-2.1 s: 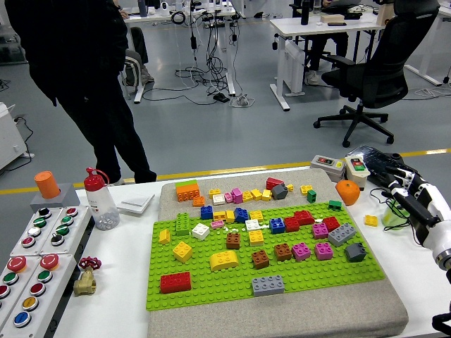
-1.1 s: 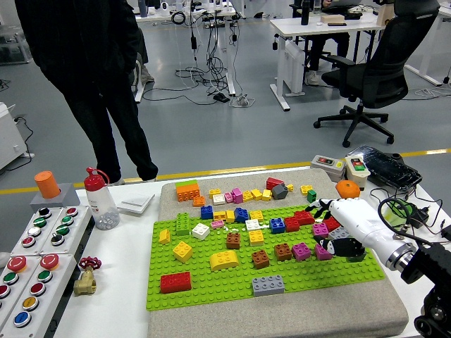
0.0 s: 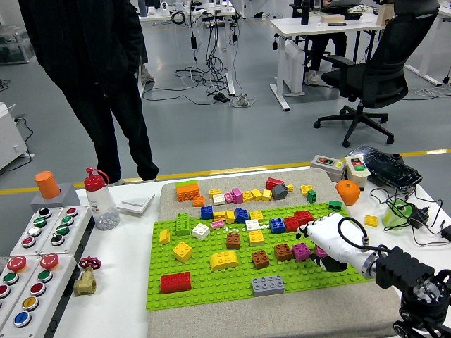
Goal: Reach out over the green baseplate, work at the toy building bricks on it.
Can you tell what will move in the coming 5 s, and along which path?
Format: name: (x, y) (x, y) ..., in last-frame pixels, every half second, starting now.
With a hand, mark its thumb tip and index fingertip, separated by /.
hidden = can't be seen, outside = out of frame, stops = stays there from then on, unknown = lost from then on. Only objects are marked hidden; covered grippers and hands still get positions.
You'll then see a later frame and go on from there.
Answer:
magenta square toy brick: (323, 251) (323, 251) (323, 251) (323, 251) (323, 251) (323, 251) (324, 250) (324, 249) (319, 245) (309, 242) (297, 246)
white and black robot hand: (310, 256)/(297, 237) (317, 258)/(304, 241) (324, 256)/(312, 239) (328, 256)/(315, 239) (325, 257)/(314, 242) (324, 257)/(313, 242) (325, 257)/(314, 242) (325, 255)/(315, 240) (320, 253)/(311, 237) (311, 249)/(302, 233) (298, 254)/(290, 237)

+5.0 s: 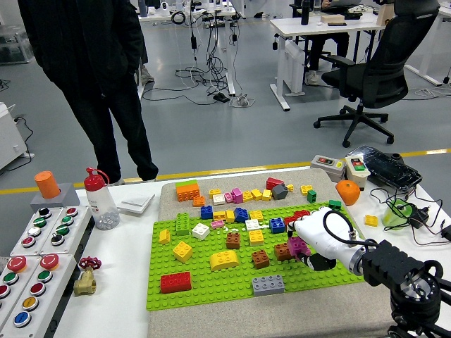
magenta square toy brick: (297, 246) (285, 255) (277, 271) (267, 276) (259, 279) (258, 277) (258, 275) (257, 278) (257, 277) (258, 277) (260, 280)
white and black robot hand: (298, 254)/(290, 237) (286, 264)/(279, 244) (276, 280)/(271, 260) (266, 284)/(262, 264) (257, 288)/(254, 267) (256, 287)/(252, 266) (256, 285)/(252, 265) (255, 287)/(252, 267) (256, 286)/(252, 266) (257, 286)/(252, 266) (260, 288)/(254, 269)

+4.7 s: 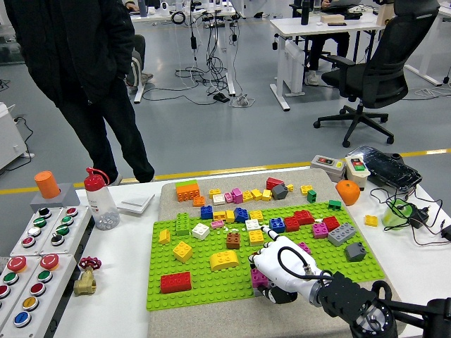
white and black robot hand: (259, 287)/(253, 267) (261, 289)/(254, 270) (261, 289)/(255, 270) (262, 290)/(255, 271) (262, 289)/(256, 271) (262, 290)/(255, 270) (260, 291)/(251, 266) (257, 292)/(246, 264) (252, 288)/(241, 258) (251, 277)/(240, 251) (260, 266)/(252, 268)

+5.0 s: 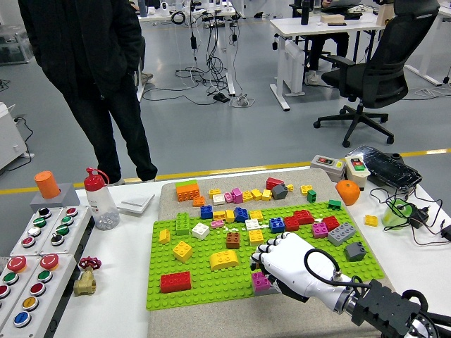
white and black robot hand: (260, 266)/(252, 268) (258, 279)/(250, 282) (259, 280)/(252, 282) (261, 282)/(254, 284) (261, 283)/(255, 285) (261, 282)/(254, 284) (263, 282)/(256, 284) (264, 282)/(257, 284) (258, 267)/(251, 268) (262, 249)/(252, 246) (290, 237)/(276, 221)

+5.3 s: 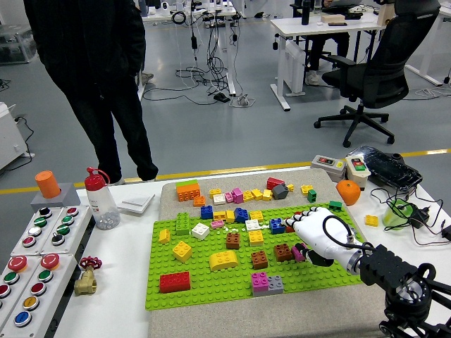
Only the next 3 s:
white and black robot hand: (297, 245)/(282, 224) (280, 236)/(273, 209) (342, 223)/(337, 200) (372, 206)/(359, 190) (383, 195)/(367, 185) (386, 194)/(368, 184) (387, 194)/(369, 183)

